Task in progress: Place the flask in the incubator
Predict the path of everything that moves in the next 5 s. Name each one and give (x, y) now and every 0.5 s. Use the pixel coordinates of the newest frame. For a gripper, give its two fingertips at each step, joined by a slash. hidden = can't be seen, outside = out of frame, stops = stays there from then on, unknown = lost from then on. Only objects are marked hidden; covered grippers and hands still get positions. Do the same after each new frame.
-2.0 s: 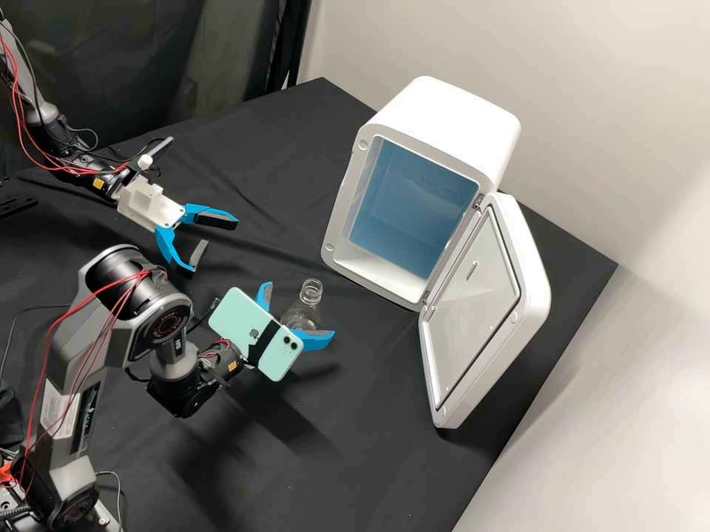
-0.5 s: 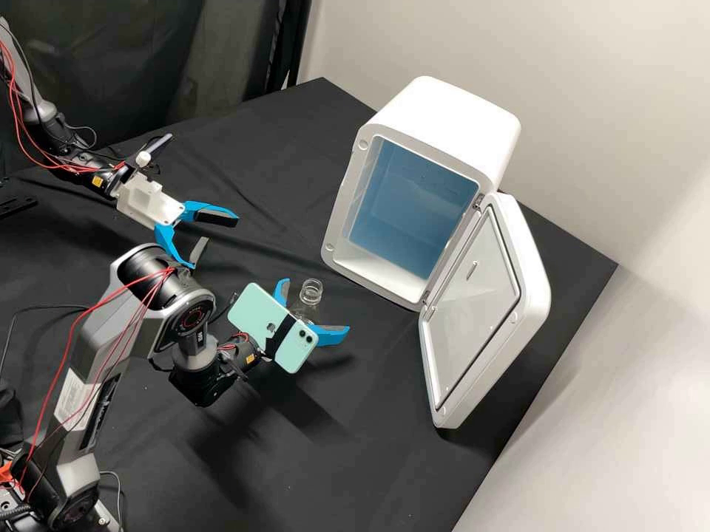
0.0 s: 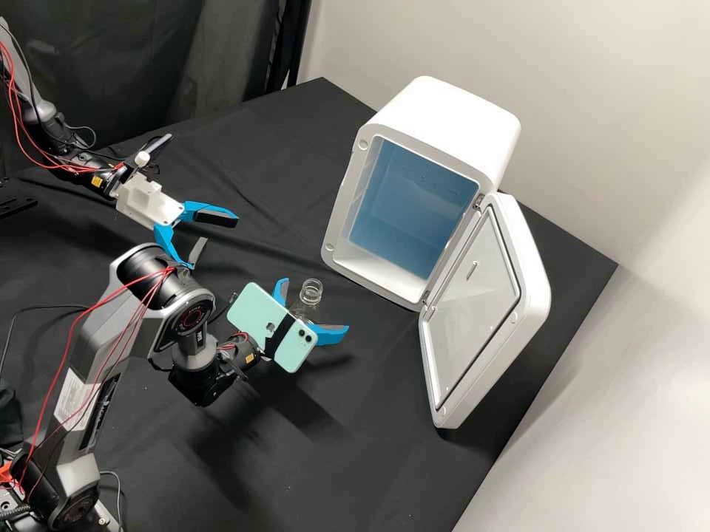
clear glass flask: (304, 314) (304, 314) (305, 314) (305, 314) (306, 315) (306, 315) (308, 311) (320, 303) (343, 297) (362, 289) (377, 278)
left gripper: (237, 221)/(194, 266) (237, 220)/(194, 266) (240, 215)/(197, 261) (242, 210)/(200, 256) (244, 205)/(203, 252) stops
right gripper: (288, 279)/(348, 327) (289, 279)/(348, 327) (294, 282)/(344, 322) (299, 285)/(339, 317) (304, 288)/(335, 311) (304, 288)/(335, 311) (306, 285)/(336, 307) (318, 279)/(347, 300) (341, 272)/(369, 296) (360, 263)/(388, 288) (376, 252)/(404, 277)

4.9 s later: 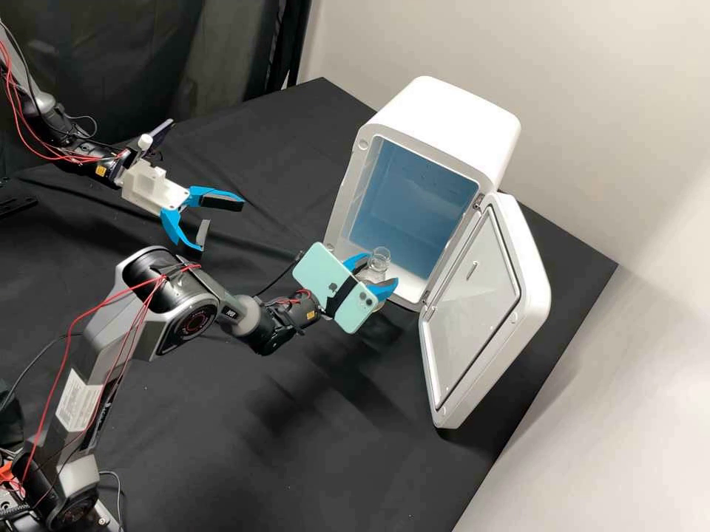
clear glass flask: (372, 282) (392, 270) (388, 259) (389, 257) (394, 256) (400, 244) (400, 240) (399, 238) (397, 237) (394, 235) (391, 233)
left gripper: (243, 203)/(202, 249) (242, 202)/(201, 247) (241, 205)/(196, 250) (241, 205)/(196, 250) (241, 205)/(196, 250) (241, 203)/(197, 248) (241, 202)/(198, 247) (242, 194)/(201, 237) (243, 181)/(205, 221) stops
right gripper: (369, 255)/(397, 280) (391, 244)/(419, 270) (387, 235)/(414, 260) (388, 235)/(413, 258) (392, 234)/(417, 257) (399, 222)/(424, 245) (398, 218)/(422, 240) (397, 215)/(421, 236) (394, 214)/(419, 235) stops

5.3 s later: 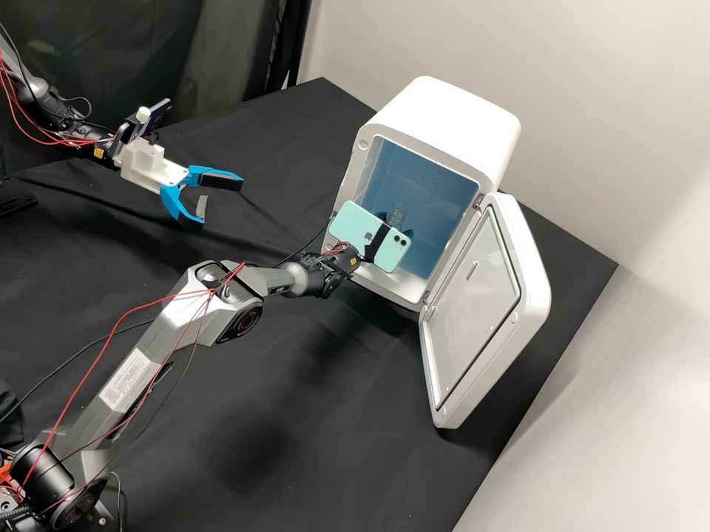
left gripper: (243, 182)/(204, 222) (247, 192)/(209, 234) (254, 200)/(222, 245) (265, 211)/(235, 257) (275, 221)/(248, 269) stops
right gripper: (386, 213)/(413, 231) (385, 212)/(412, 231) (384, 215)/(409, 234) (384, 216)/(409, 235) (384, 217)/(409, 236) (384, 217)/(409, 236) (384, 217)/(409, 236) (384, 217)/(409, 236) (384, 217)/(409, 236) (379, 215)/(413, 240) (372, 210)/(418, 245)

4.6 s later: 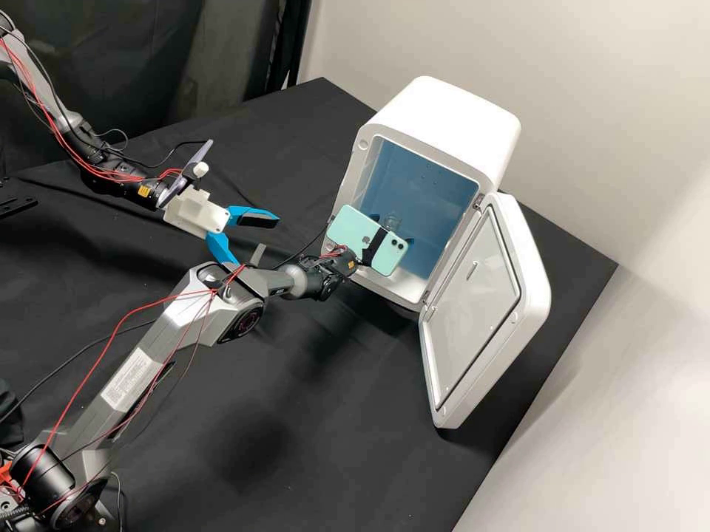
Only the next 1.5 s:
right gripper: (378, 214)/(414, 241) (371, 209)/(419, 246) (371, 209)/(424, 249) (371, 209)/(427, 252)

